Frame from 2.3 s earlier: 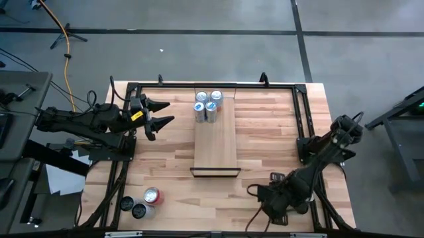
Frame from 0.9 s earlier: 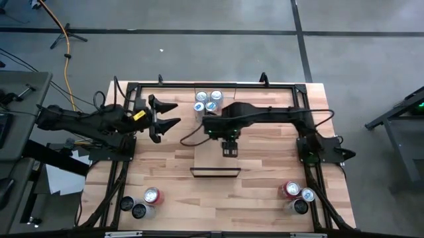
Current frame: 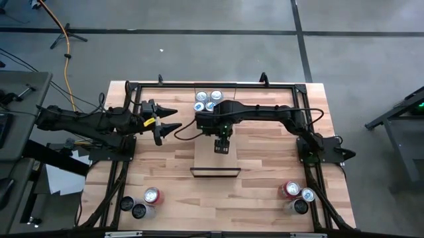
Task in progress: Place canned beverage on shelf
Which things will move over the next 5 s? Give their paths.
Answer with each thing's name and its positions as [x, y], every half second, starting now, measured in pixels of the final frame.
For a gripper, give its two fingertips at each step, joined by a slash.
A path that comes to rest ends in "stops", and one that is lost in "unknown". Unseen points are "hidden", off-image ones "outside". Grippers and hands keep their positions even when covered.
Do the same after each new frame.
robot's right gripper: [222, 145]/[224, 134] [222, 145]/[223, 134] [223, 140]/[223, 128] [229, 132]/[230, 119] [243, 133]/[244, 119] [244, 150]/[248, 144] [226, 157]/[231, 156] [222, 152]/[222, 152] [222, 151]/[222, 151] [222, 147]/[222, 147] [222, 140]/[222, 140]

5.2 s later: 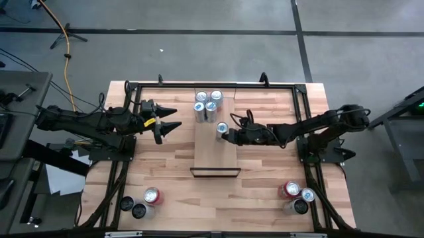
slim silver beverage can: [222, 132] [222, 128] [222, 128] [222, 125] [224, 117] [225, 114] [225, 114] [225, 114] [225, 114] [224, 114] [223, 112]
robot's right gripper: [222, 136]/[222, 136] [221, 134]/[221, 134] [217, 138]/[217, 138] [218, 132]/[218, 132] [219, 121]/[219, 121] [215, 128]/[215, 128] [233, 132]/[233, 132] [239, 125]/[239, 125] [227, 123]/[227, 123] [230, 119]/[230, 119] [227, 114]/[227, 114]

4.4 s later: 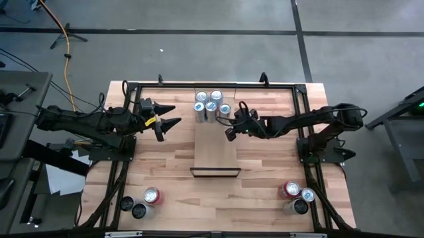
robot's left gripper: [176, 108]/[180, 118] [176, 108]/[180, 118] [175, 107]/[179, 117] [162, 97]/[165, 108] [174, 110]/[175, 119] [180, 119]/[180, 119] stops
robot's right gripper: [230, 120]/[230, 120] [227, 115]/[227, 115] [228, 114]/[228, 114] [243, 110]/[243, 110] [242, 111]/[242, 111] [240, 113]/[240, 113] [240, 113]/[240, 113] [240, 113]/[240, 113] [240, 114]/[240, 107] [239, 120]/[240, 107] [245, 130]/[247, 116]

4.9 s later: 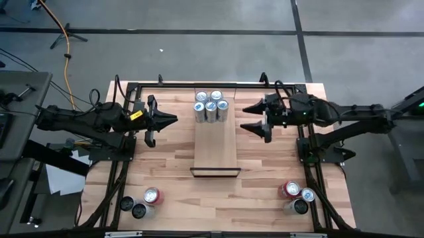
robot's left gripper: [177, 118]/[177, 118] [178, 118]/[178, 118] [178, 117]/[178, 117] [178, 117]/[178, 117] [178, 118]/[178, 118] [173, 128]/[172, 133] [154, 156]/[151, 169] [134, 200]/[129, 215] [131, 194]/[126, 210] [128, 195]/[123, 211] [129, 195]/[123, 212]
robot's right gripper: [241, 125]/[243, 111] [259, 146]/[263, 134] [258, 143]/[263, 131] [260, 148]/[264, 137] [275, 166]/[284, 159] [270, 158]/[278, 149] [267, 150]/[275, 141] [264, 141]/[273, 131] [262, 134]/[272, 124] stops

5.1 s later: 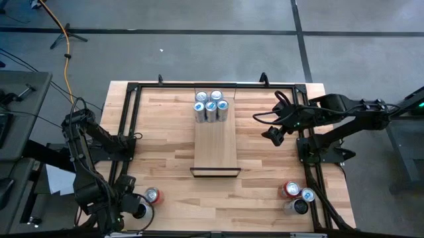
silver can with dark base: hidden hidden hidden hidden hidden hidden hidden hidden [125, 198] [157, 163] [189, 129]
robot's left gripper: [130, 197]/[123, 214] [131, 198]/[124, 214] [130, 195]/[122, 214] [129, 195]/[124, 215] [128, 193]/[124, 212] [129, 191]/[125, 210] [130, 193]/[127, 212] [130, 195]/[127, 210] [121, 181]/[120, 192] [139, 147]/[143, 154] [177, 126]/[181, 132]
robot's right gripper: [262, 134]/[272, 124] [262, 134]/[272, 124] [262, 134]/[272, 124] [262, 133]/[272, 123] [262, 133]/[272, 123] [262, 131]/[272, 120] [262, 131]/[272, 121] [262, 130]/[272, 120] [261, 130]/[271, 120] [257, 129]/[266, 120] [235, 134]/[238, 117]

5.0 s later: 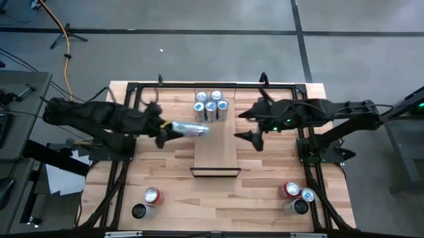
silver can with dark base: [189, 129] [208, 127] [214, 126] [219, 126] [228, 127] [235, 130] [225, 131] [216, 132] [213, 133] [198, 124] [193, 130]
robot's left gripper: [177, 126]/[181, 132] [201, 121]/[205, 128] [206, 123]/[210, 130] [207, 121]/[211, 130] [198, 116]/[201, 128] [192, 118]/[195, 127] [211, 118]/[213, 129] [217, 117]/[219, 129] [217, 119]/[218, 128] [199, 110]/[203, 118] [196, 119]/[198, 127]
robot's right gripper: [235, 134]/[238, 117] [218, 137]/[221, 120] [214, 138]/[217, 120] [214, 134]/[217, 122] [223, 134]/[225, 123] [240, 143]/[243, 134] [218, 137]/[220, 129] [211, 139]/[213, 130] [211, 140]/[214, 128] [229, 126]/[234, 115] [233, 124]/[238, 112]

